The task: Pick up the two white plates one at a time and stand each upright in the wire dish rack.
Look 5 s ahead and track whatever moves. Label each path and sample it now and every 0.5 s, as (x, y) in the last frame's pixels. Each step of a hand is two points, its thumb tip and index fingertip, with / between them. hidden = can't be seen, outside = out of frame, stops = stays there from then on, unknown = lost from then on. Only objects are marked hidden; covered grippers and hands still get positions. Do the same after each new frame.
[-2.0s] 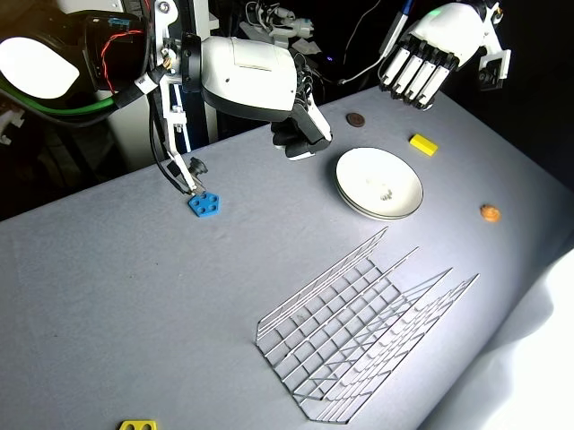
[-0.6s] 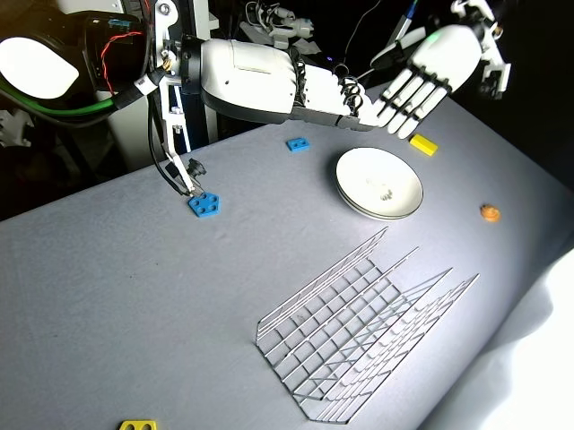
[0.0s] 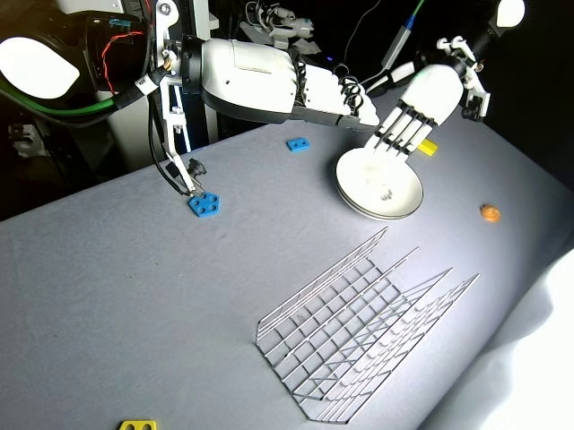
white plate: (379, 182) (379, 182) (379, 182) (379, 182) (375, 185) (366, 190) stops
left robot hand: (274, 103)/(375, 117) (274, 103)/(375, 116) (274, 103)/(375, 116) (274, 106)/(375, 116) (272, 137)/(376, 116) (265, 162)/(361, 137) (276, 183)/(361, 159) (297, 202)/(370, 183) (316, 207)/(384, 188) (329, 209)/(380, 196) (335, 208)/(373, 201)
right robot hand: (364, 93)/(365, 151) (369, 107)/(373, 163) (371, 110)/(376, 168) (371, 112)/(376, 168) (366, 110)/(365, 170) (351, 117)/(346, 177) (344, 122)/(345, 179) (344, 125)/(347, 180) (344, 125)/(348, 180) (345, 125)/(349, 180) (347, 122)/(355, 178)

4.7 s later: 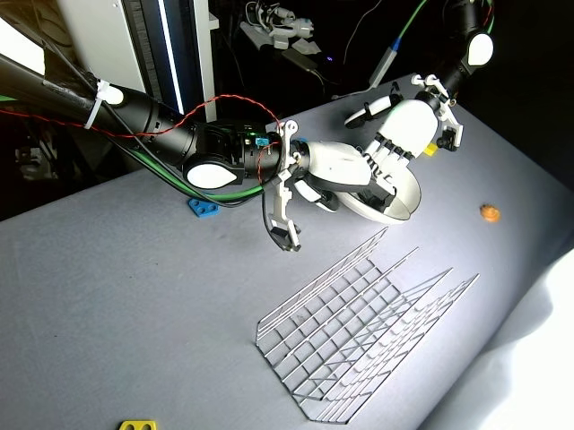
white plate: (369, 191) (366, 191) (365, 186) (364, 179) (369, 150) (381, 157) (386, 176) (380, 206) (384, 243) (387, 270) (386, 287)
left robot hand: (335, 210)/(378, 200) (336, 207)/(370, 201) (341, 189)/(372, 190) (348, 168)/(377, 175) (357, 130)/(381, 146) (365, 125)/(395, 140) (370, 137)/(402, 151) (370, 161)/(406, 177) (377, 195)/(415, 214) (381, 220)/(417, 244) (382, 235)/(413, 265)
right robot hand: (345, 125)/(350, 180) (348, 121)/(358, 177) (365, 101)/(382, 160) (386, 78)/(410, 139) (409, 80)/(433, 147) (413, 83)/(429, 149) (415, 86)/(427, 153) (403, 91)/(420, 154) (385, 102)/(409, 160) (379, 112)/(405, 168) (381, 118)/(404, 175)

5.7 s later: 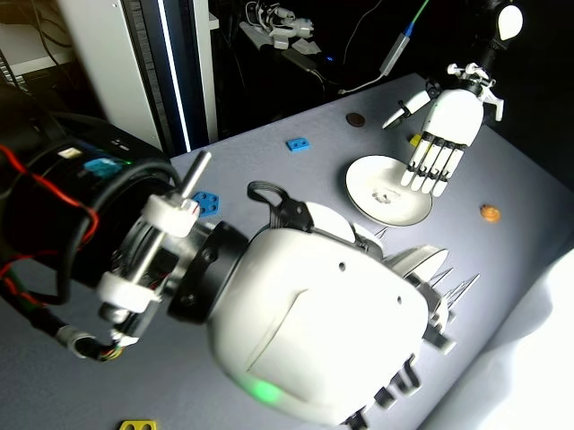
white plate: (384, 310) (392, 301) (393, 298) (378, 310) (375, 321) (370, 328) (367, 330) (364, 334) (361, 338) stops
left robot hand: (382, 257)/(408, 294) (392, 251)/(415, 285) (396, 250)/(417, 283) (385, 261)/(404, 295) (383, 273)/(400, 307) (380, 280)/(394, 315) (377, 281)/(392, 317) (379, 281)/(390, 321) (381, 282)/(389, 325) (383, 281)/(388, 328) (384, 273)/(393, 324)

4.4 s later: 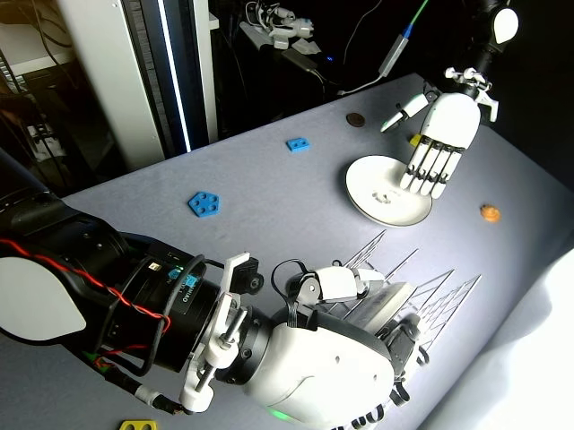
white plate: (388, 192) (390, 190) (392, 189) (396, 189) (399, 189) stops
left robot hand: (383, 283)/(387, 329) (383, 275)/(392, 325) (384, 268)/(401, 322) (383, 266)/(425, 326) (383, 265)/(448, 330) (381, 231)/(454, 278) (379, 189)/(455, 213) (376, 159)/(452, 163) (372, 175)/(436, 174) (369, 191)/(420, 185) (373, 197)/(422, 198)

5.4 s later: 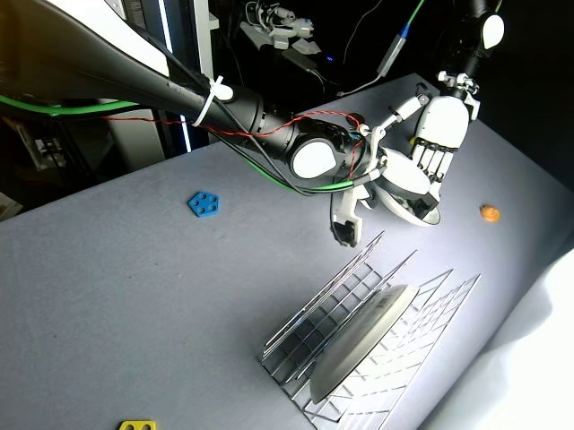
white plate: (404, 190) (403, 189) (395, 189) (387, 190) (381, 181) (378, 170) (384, 151) (394, 151) (406, 165) (411, 172) (409, 177)
left robot hand: (377, 202)/(423, 209) (380, 199)/(413, 202) (374, 196)/(405, 201) (367, 193)/(397, 199) (365, 171)/(396, 178) (364, 149)/(396, 159) (371, 123)/(402, 140) (382, 116)/(411, 137) (392, 128)/(422, 144) (396, 135)/(427, 150) (394, 141)/(426, 155)
right robot hand: (377, 132)/(404, 190) (378, 131)/(404, 190) (386, 120)/(415, 181) (394, 110)/(425, 171) (396, 94)/(423, 158) (401, 80)/(420, 151) (408, 76)/(423, 148) (408, 75)/(422, 146) (405, 73)/(419, 145) stops

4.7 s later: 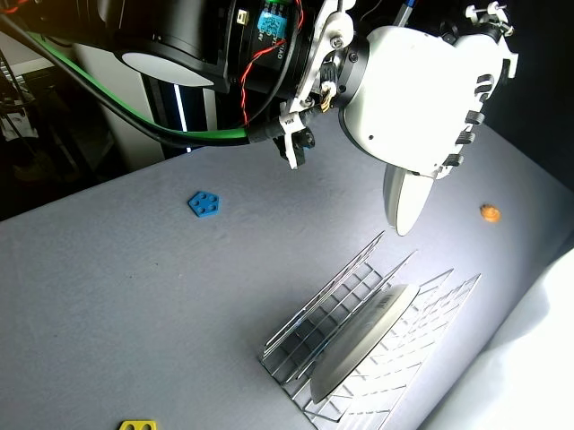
white plate: (364, 343) (364, 343) (364, 343) (364, 343) (364, 343) (364, 343) (364, 343) (364, 343) (364, 343) (366, 347) (371, 355)
white plate: (410, 174) (408, 179) (408, 174) (409, 167) (414, 166) (415, 180) (398, 218) (394, 236) (383, 251) (372, 265) (367, 274)
left robot hand: (396, 137)/(428, 151) (393, 143)/(425, 158) (393, 138)/(425, 153) (396, 131)/(427, 145) (401, 127)/(433, 141) (403, 140)/(437, 156) (390, 176)/(424, 195) (388, 191)/(418, 216) (379, 204)/(407, 230) (370, 219)/(396, 245) (363, 228)/(392, 257)
right robot hand: (402, 73)/(418, 145) (400, 74)/(416, 145) (398, 75)/(415, 145) (396, 75)/(414, 145) (394, 77)/(412, 145) (389, 80)/(410, 145) (385, 82)/(407, 145) stops

